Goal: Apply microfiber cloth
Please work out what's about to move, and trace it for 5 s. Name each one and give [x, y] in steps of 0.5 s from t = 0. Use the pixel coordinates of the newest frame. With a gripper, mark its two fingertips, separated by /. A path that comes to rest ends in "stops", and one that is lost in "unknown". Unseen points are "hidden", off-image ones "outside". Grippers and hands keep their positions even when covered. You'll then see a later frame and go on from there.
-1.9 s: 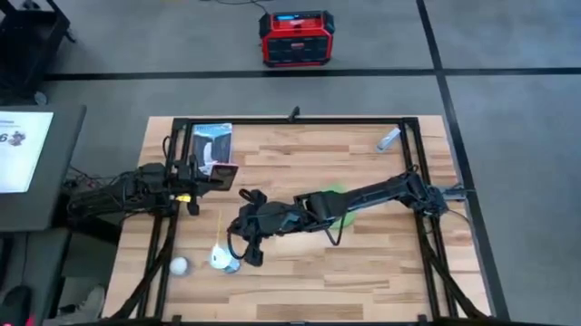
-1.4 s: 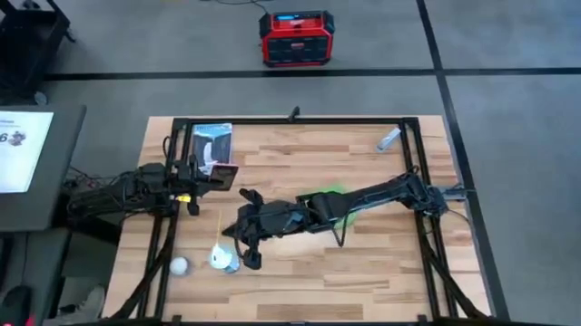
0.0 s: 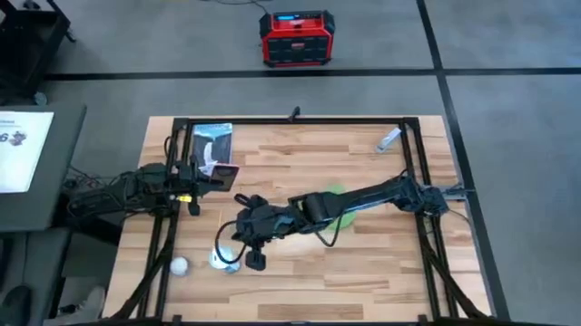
smartphone with pink case: [223, 177] [219, 176] [217, 175] [219, 173] [221, 172] [226, 194] [231, 215] [230, 244] [221, 283] [212, 321] [212, 319]
left gripper: [224, 183]/[221, 179] [221, 181]/[218, 178] [218, 180]/[216, 177] [221, 179]/[218, 176] [224, 178]/[221, 175] [227, 200]/[226, 196] [231, 222]/[231, 217] [230, 248]/[230, 246] [222, 280]/[220, 285] [215, 313]/[211, 324] [214, 312]/[208, 319]
right gripper: [231, 236]/[232, 240] [241, 240]/[240, 243] [248, 242]/[247, 246] [250, 240]/[249, 243] [251, 237]/[251, 240] [253, 236]/[252, 239] [255, 234]/[254, 237] [258, 239]/[257, 242] [263, 252]/[263, 255] [269, 265]/[268, 268] [273, 274]/[272, 277]

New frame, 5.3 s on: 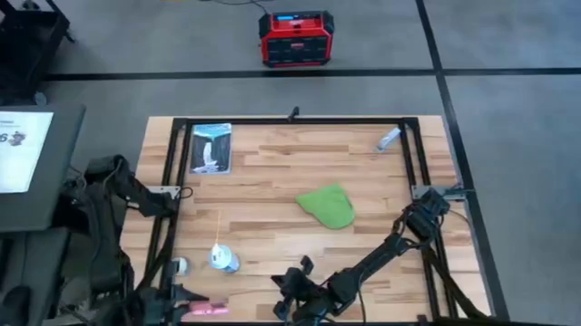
smartphone with pink case: [208, 309] [211, 263] [203, 265] [197, 248] [198, 226] [202, 221] [203, 221] [204, 221] [205, 214] [207, 216] [208, 218]
spray can with straw: [224, 259] [225, 258] [222, 257] [221, 256] [221, 256] [221, 256] [221, 256] [221, 256] [221, 254] [221, 250] [221, 247]
left gripper: [210, 299]/[202, 310] [208, 265]/[206, 260] [203, 268]/[202, 262] [199, 253]/[196, 247] [201, 231]/[197, 227] [204, 225]/[201, 222] [205, 226]/[202, 222] [206, 225]/[202, 221] [205, 218]/[202, 215] [206, 221]/[202, 217] [206, 223]/[203, 219]
right gripper: [271, 276]/[271, 279] [265, 275]/[264, 278] [256, 272]/[255, 275] [252, 271]/[251, 274] [241, 275]/[241, 278] [227, 273]/[227, 276] [223, 274]/[223, 277] [224, 270]/[224, 273] [230, 281]/[230, 283] [239, 264]/[239, 267] [243, 255]/[242, 258]

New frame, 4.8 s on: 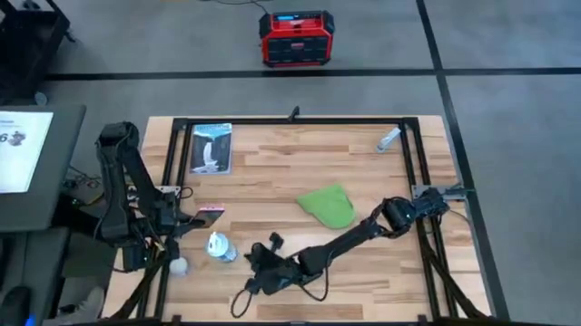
smartphone with pink case: [208, 217] [208, 220] [209, 223] [226, 220] [243, 216] [253, 213] [239, 207] [224, 192] [216, 185] [212, 181] [205, 173]
spray can with straw: [221, 247] [221, 247] [221, 247] [233, 245] [246, 242] [257, 239] [267, 235] stops
left gripper: [206, 222]/[202, 218] [207, 225]/[203, 220] [208, 227]/[204, 223] [223, 225]/[220, 221] [239, 222]/[235, 219] [249, 219]/[245, 216] [237, 214]/[233, 211] [224, 199]/[220, 196] [217, 192]/[213, 189] [213, 188]/[209, 185] [208, 180]/[204, 177]
right gripper: [245, 254]/[244, 257] [240, 257]/[239, 259] [234, 259]/[233, 262] [250, 259]/[249, 262] [266, 260]/[264, 262] [281, 259]/[279, 262] [293, 256]/[291, 259] [287, 249]/[286, 251] [255, 264]/[255, 267] [251, 263]/[250, 265] [266, 240]/[264, 243]

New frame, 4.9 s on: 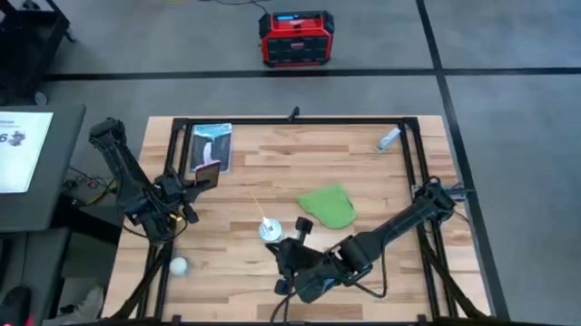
smartphone with pink case: [207, 176] [199, 163] [215, 161] [247, 167] [268, 158] [280, 139] [262, 151] [243, 145] [241, 146] stops
left gripper: [210, 182]/[205, 179] [202, 170]/[198, 167] [216, 169]/[213, 165] [245, 174]/[242, 170] [264, 165]/[261, 161] [277, 146]/[274, 142] [263, 158]/[259, 154] [243, 150]/[240, 148] [241, 152]/[237, 149] stops
right gripper: [267, 244]/[265, 246] [262, 227]/[261, 231] [264, 226]/[263, 229] [270, 234]/[268, 237] [269, 228]/[267, 231] [263, 214]/[262, 217] [265, 207]/[264, 211] [268, 193]/[267, 197] [271, 197]/[271, 201] [261, 203]/[261, 206] [261, 204]/[261, 207]

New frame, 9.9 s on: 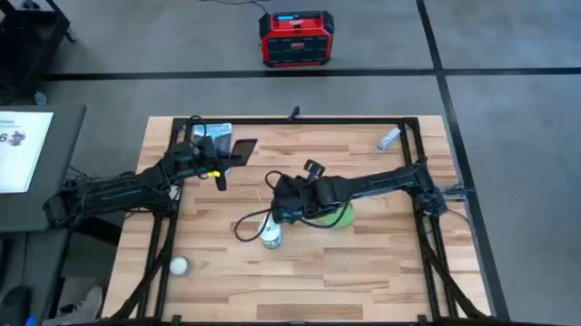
green microfiber cloth: [328, 206] [328, 206] [328, 206] [328, 206] [327, 205] [327, 204] [327, 205] [327, 205] [317, 194] [303, 182] [289, 172]
right gripper: [274, 200]/[272, 204] [267, 210]/[266, 214] [292, 229]/[291, 232] [307, 243]/[305, 245] [303, 232]/[302, 235] [324, 217]/[321, 222] [330, 217]/[326, 223] [334, 222]/[332, 226] [322, 212]/[319, 215] [310, 194]/[307, 197] [299, 174]/[297, 179]

